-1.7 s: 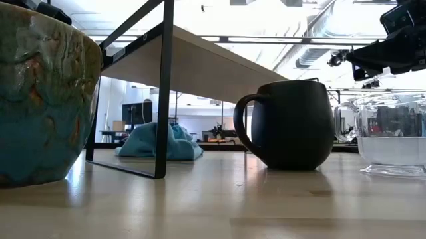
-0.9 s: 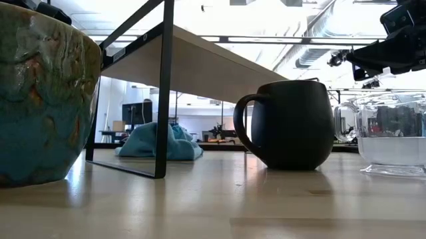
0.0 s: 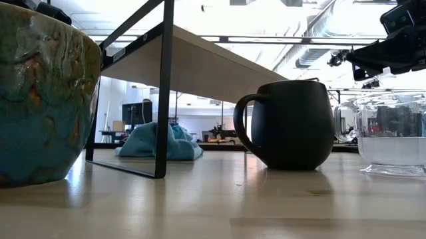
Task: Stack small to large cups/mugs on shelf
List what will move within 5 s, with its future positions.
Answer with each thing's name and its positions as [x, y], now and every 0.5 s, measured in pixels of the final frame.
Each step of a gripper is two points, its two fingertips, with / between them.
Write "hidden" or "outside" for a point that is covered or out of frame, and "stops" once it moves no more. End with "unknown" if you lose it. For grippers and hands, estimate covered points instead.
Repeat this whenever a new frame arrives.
robot's left gripper: [114, 50]/[107, 42] [114, 50]/[107, 42] [114, 50]/[107, 42] [114, 50]/[107, 42] [114, 50]/[107, 42] [106, 3]/outside outside outside outside outside outside
robot's right gripper: [354, 55]/[348, 57] [353, 55]/[348, 58] [354, 55]/[348, 57] [354, 55]/[348, 57] [351, 46]/[345, 50] [346, 5]/[342, 11] outside outside outside outside outside/[350, 0]

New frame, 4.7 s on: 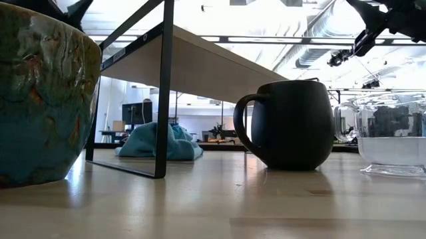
robot's left gripper: outside outside outside outside outside outside stops
robot's right gripper: outside outside/[349, 5] outside outside outside/[374, 6] [408, 46]/[402, 53] [403, 78]/[405, 80] [414, 76]/[422, 78] [424, 77]/outside [418, 97]/outside [418, 100]/outside

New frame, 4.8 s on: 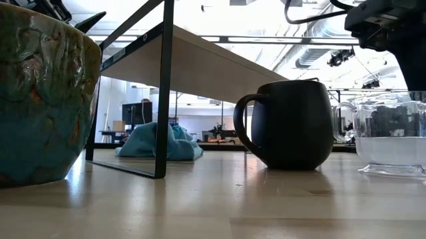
clear glass mug: [390, 133] [390, 133] [390, 133] [390, 133] [391, 133] [395, 133] [404, 133] [419, 133] [423, 128] [424, 126] [425, 123]
robot's right gripper: [420, 100]/outside [408, 101]/[416, 103] [411, 101]/[420, 102] [414, 100]/[423, 101] [424, 98]/outside outside outside outside outside outside outside

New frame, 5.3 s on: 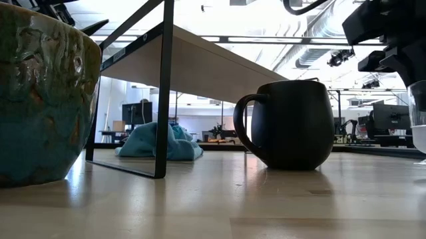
clear glass mug: [425, 122] [423, 124] [423, 134] stops
robot's left gripper: [108, 8]/outside [108, 8]/outside [108, 8]/outside [109, 12]/outside [110, 17]/outside [111, 22]/outside stops
robot's right gripper: [425, 109]/[425, 109] [422, 106]/[421, 106] outside/[425, 112] outside/[425, 103] outside outside outside outside outside outside outside

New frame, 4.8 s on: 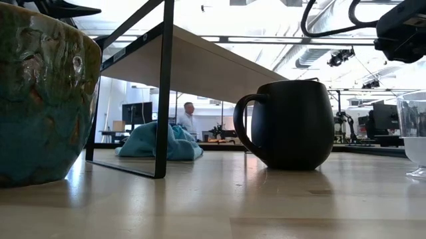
clear glass mug: [420, 134] [425, 132] hidden [422, 129] [420, 104] [412, 53] [365, 25] [344, 41] [312, 40] [279, 47] [271, 51]
robot's left gripper: [111, 24]/[102, 1] [111, 24]/[102, 1] [112, 26]/[103, 2] [113, 27]/[104, 4] [113, 27]/[105, 4] [113, 29]/[106, 6] [113, 29]/[106, 6] [113, 29]/[106, 6] [113, 30]/[106, 7] [114, 36]/[108, 14] [114, 39]/[108, 16]
robot's right gripper: outside outside outside outside outside [418, 48]/[418, 48] [368, 27]/[368, 27] [342, 41]/[342, 41] [318, 43]/[318, 43] [274, 40]/[274, 40] [271, 48]/[271, 48]

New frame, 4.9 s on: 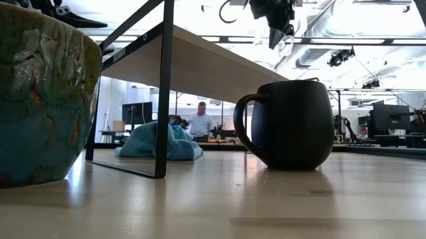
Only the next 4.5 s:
clear glass mug: [272, 51] [270, 52] [270, 54] [268, 55] [268, 57] [268, 57] [276, 61] [281, 61] [282, 59] [277, 61]
robot's right gripper: [271, 48]/[271, 48] [270, 49]/[270, 49] [270, 51]/[270, 51] [268, 53]/[268, 53] [268, 55]/[268, 55] [267, 54]/[267, 54] [276, 60]/[276, 60] [292, 53]/[292, 53] [285, 57]/[285, 57] [277, 61]/[277, 61]

